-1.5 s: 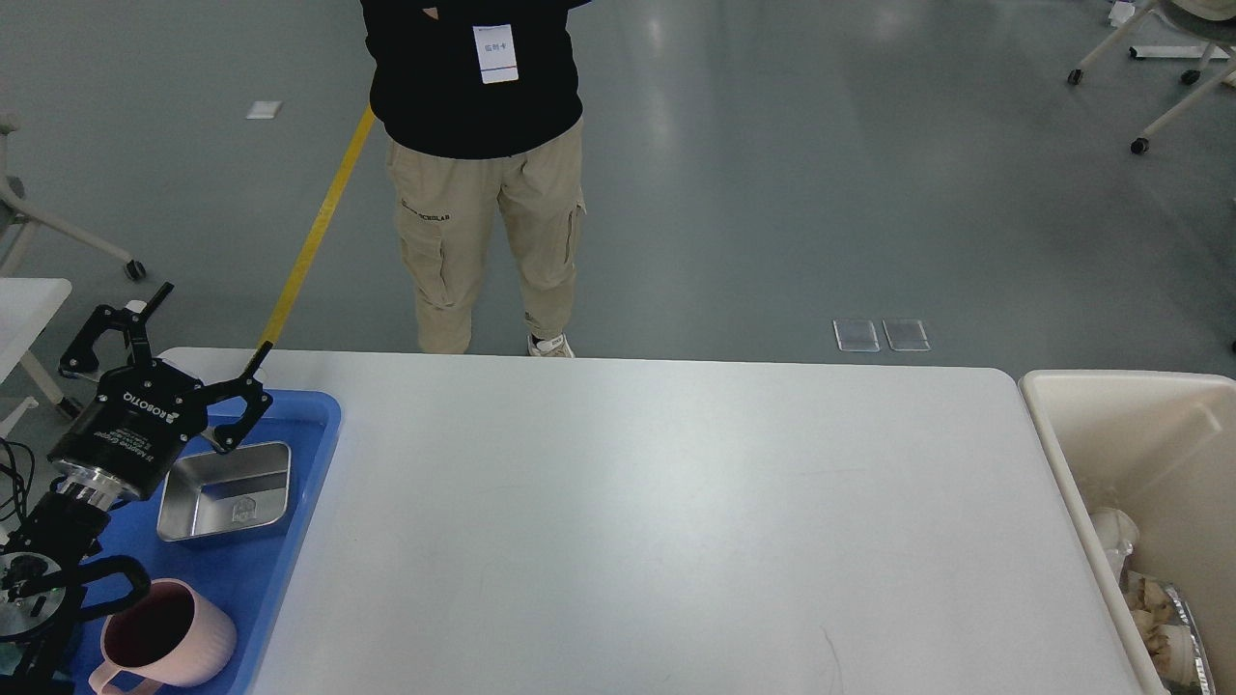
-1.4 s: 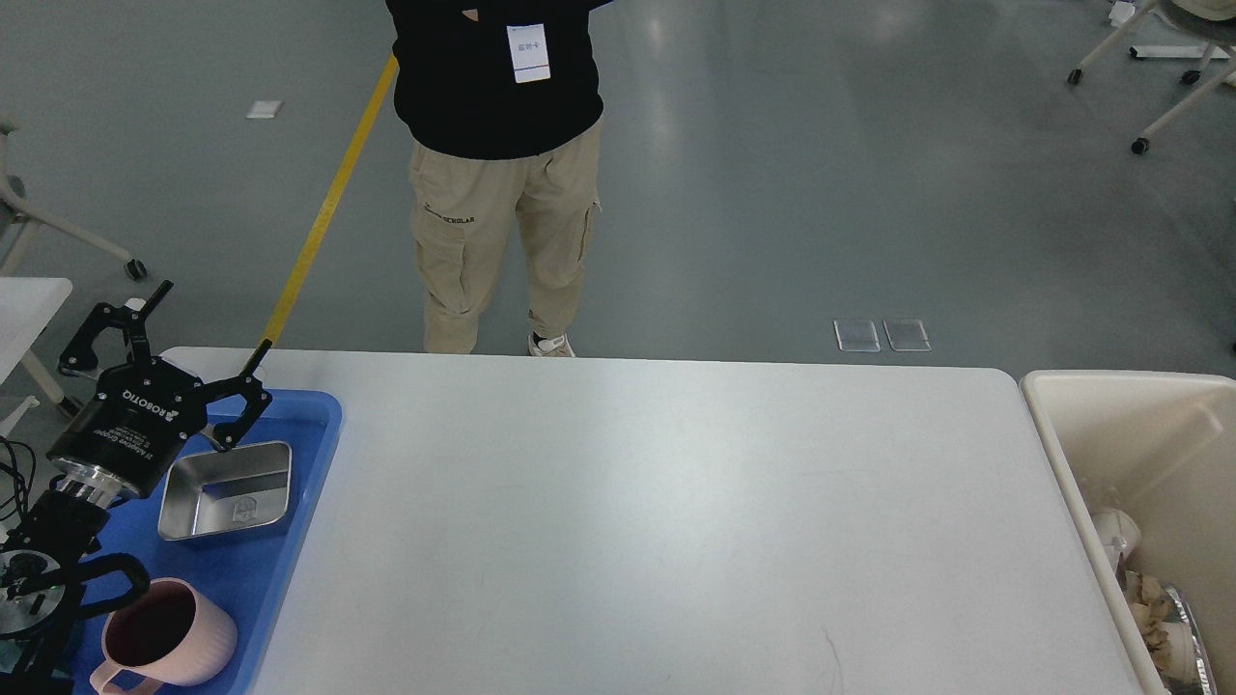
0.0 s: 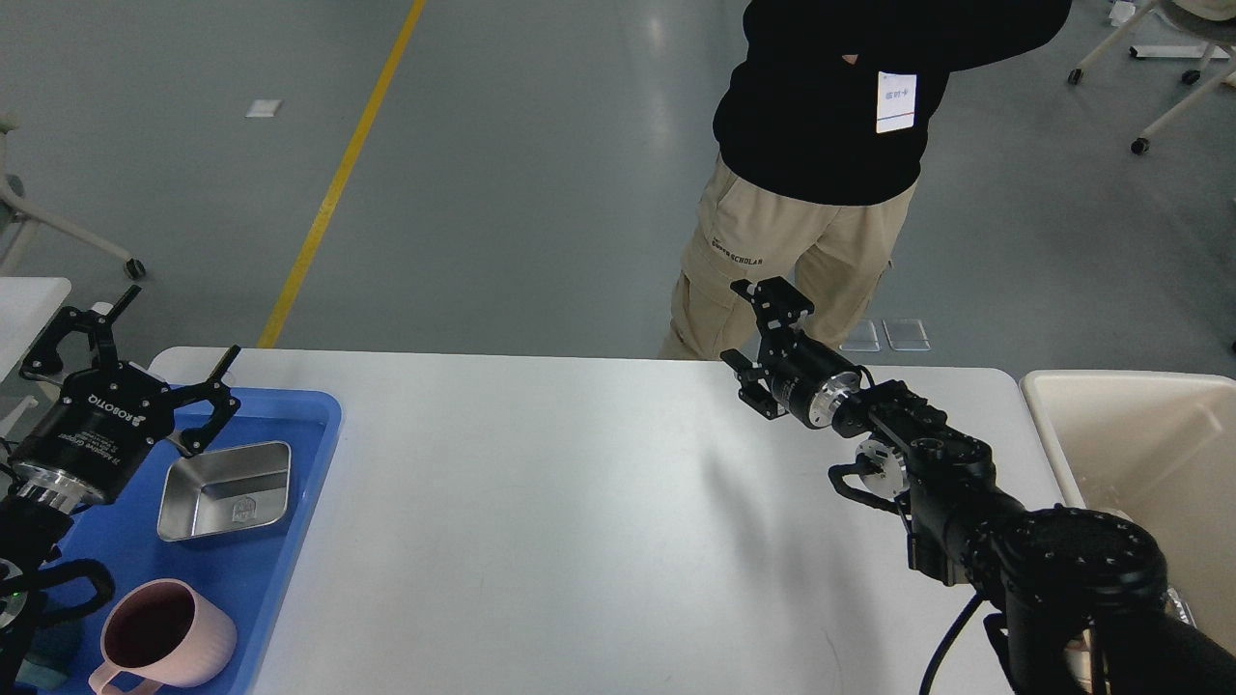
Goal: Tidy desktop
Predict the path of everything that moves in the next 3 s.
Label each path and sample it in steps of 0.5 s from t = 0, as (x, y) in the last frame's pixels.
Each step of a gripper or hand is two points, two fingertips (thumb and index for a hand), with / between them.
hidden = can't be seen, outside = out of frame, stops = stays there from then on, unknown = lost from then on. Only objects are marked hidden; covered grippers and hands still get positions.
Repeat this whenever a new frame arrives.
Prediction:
hand on the left: outside outside outside outside (780, 218)/(768, 230) (839, 235)/(827, 245) (812, 234)/(802, 244)
hand on the right: outside outside (1181, 78)/(1147, 134) (1102, 194)/(1085, 220) (1095, 327)/(1080, 330) (1139, 379)/(1117, 376) (1064, 313)/(1047, 316)
robot's left gripper: (151, 289)/(239, 344) (155, 291)/(242, 346) (147, 272)/(235, 329) (136, 253)/(226, 309) (126, 246)/(216, 304) (131, 248)/(219, 306) (143, 253)/(227, 310)
robot's right gripper: (731, 285)/(723, 349) (730, 221)/(677, 285) (836, 193)/(756, 232) (909, 232)/(821, 254) (825, 308)/(804, 375) (759, 310)/(734, 376) (844, 249)/(789, 306)

